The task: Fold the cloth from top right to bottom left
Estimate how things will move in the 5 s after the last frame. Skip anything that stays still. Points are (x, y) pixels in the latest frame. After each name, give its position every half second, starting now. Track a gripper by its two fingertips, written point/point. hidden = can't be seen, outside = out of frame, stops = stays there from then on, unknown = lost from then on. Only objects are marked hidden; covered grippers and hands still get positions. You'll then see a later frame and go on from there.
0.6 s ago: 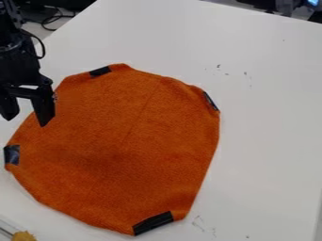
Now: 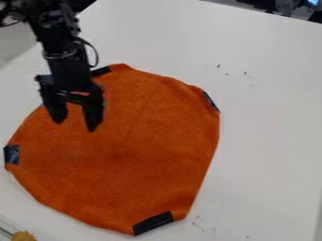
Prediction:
orange cloth: (117, 146) (117, 146) (117, 146) (117, 146) (117, 146) (117, 146) (117, 146) (117, 146) (120, 146) (116, 144) (101, 144)
black robot gripper: (58, 123)/(91, 132) (111, 105)/(142, 115) (164, 86)/(193, 99) (184, 83)/(215, 95) (183, 90)/(216, 99) (183, 96)/(218, 103) (190, 100)/(225, 107) (196, 108)/(225, 116) (201, 108)/(216, 113) (177, 84)/(187, 86) (118, 69)/(128, 68)

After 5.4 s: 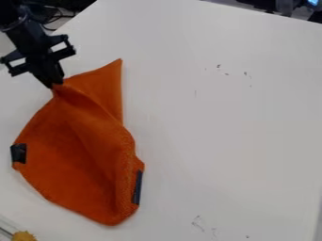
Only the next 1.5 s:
orange cloth: (84, 147) (72, 149) (70, 149) (69, 149)
black robot gripper: (52, 89)/(61, 84) (23, 116)/(34, 112) (13, 112)/(29, 108) (2, 108)/(24, 105)

